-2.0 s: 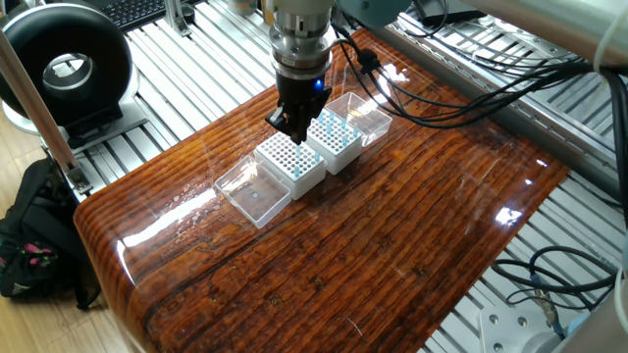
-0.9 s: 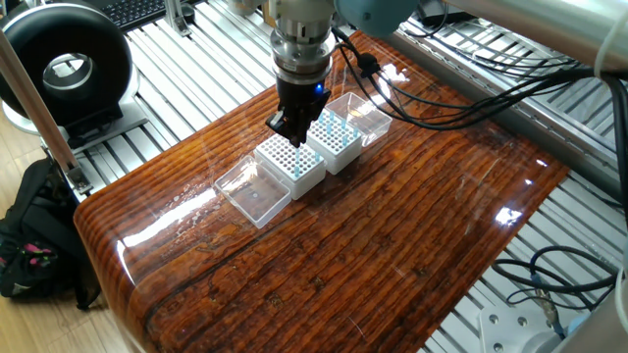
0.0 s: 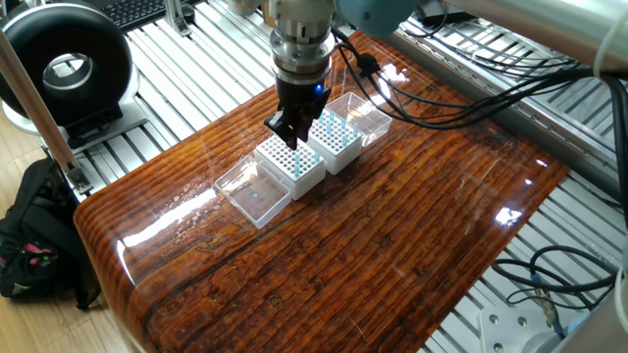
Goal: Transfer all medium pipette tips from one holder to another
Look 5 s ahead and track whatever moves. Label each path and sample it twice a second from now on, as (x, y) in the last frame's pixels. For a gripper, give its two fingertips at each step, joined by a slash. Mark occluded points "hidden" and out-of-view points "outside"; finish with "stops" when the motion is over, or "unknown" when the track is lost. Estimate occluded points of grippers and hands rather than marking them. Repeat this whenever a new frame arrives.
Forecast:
gripper: (289, 148)/(301, 140) (290, 145)/(301, 137) (298, 124)/(307, 115) (312, 117)/(321, 108) (321, 120)/(329, 111) (322, 126)/(330, 118) (320, 127)/(329, 119) (317, 128)/(325, 120) (318, 132)/(325, 124) stops

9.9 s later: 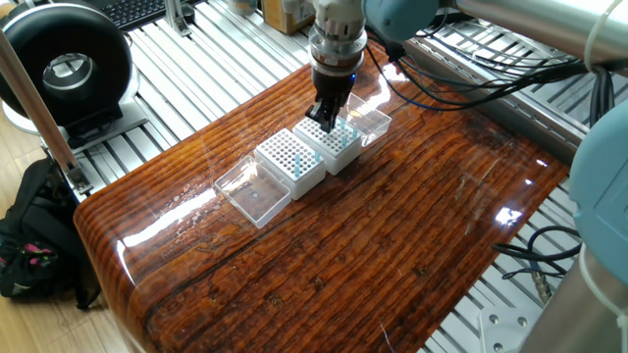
blue pipette tip: (329, 130) (329, 130) (329, 129) (319, 112) (314, 114) (311, 116) (306, 130) (305, 136) stops
gripper: (324, 131)/(327, 129) (325, 129)/(326, 128) (326, 122)/(327, 121) (323, 109)/(323, 109) (314, 103)/(315, 103) (306, 113)/(307, 112) (304, 122)/(304, 122) (302, 126)/(303, 125) stops

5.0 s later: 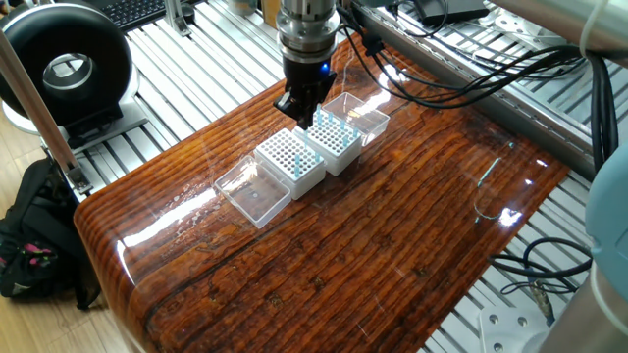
gripper: (303, 127)/(303, 127) (303, 129)/(304, 128) (299, 133)/(306, 128) (298, 135)/(306, 128) (301, 125)/(309, 118) (308, 112)/(314, 105) (309, 110)/(316, 103) (310, 115)/(317, 108) (311, 120)/(318, 113) stops

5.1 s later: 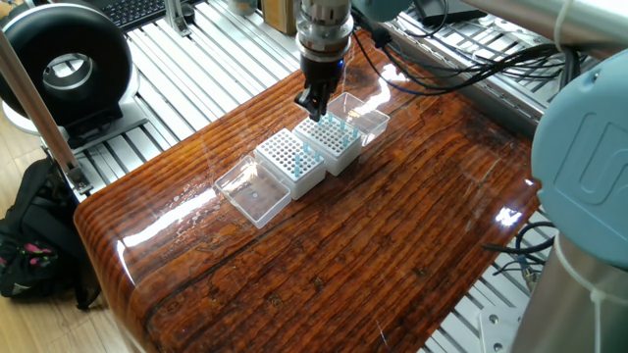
blue pipette tip: (320, 121) (320, 121) (320, 121) (320, 121) (320, 121) (305, 116) (286, 111) (286, 111) (286, 111) (286, 111) (288, 116)
gripper: (315, 123)/(320, 118) (318, 121)/(319, 120) (319, 116)/(320, 116) (317, 108)/(317, 107) (309, 91)/(310, 91) (293, 88)/(294, 88) (283, 104)/(283, 104) (284, 113)/(284, 113) (288, 117)/(288, 117) stops

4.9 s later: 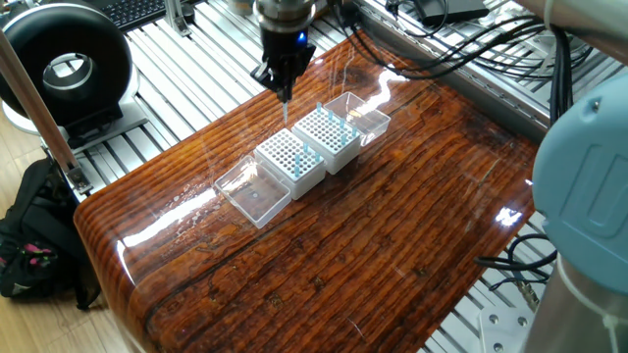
blue pipette tip: (286, 111) (293, 131) (293, 133) (293, 133) (293, 134) (294, 139) stops
gripper: (290, 118)/(290, 117) (291, 118)/(292, 118) (291, 121)/(292, 121) (289, 125)/(296, 120) (289, 125)/(296, 120) (289, 125)/(296, 120) (294, 123)/(302, 117) (315, 120)/(322, 113) (333, 130)/(340, 122) (338, 138)/(346, 130) (338, 142)/(346, 134)

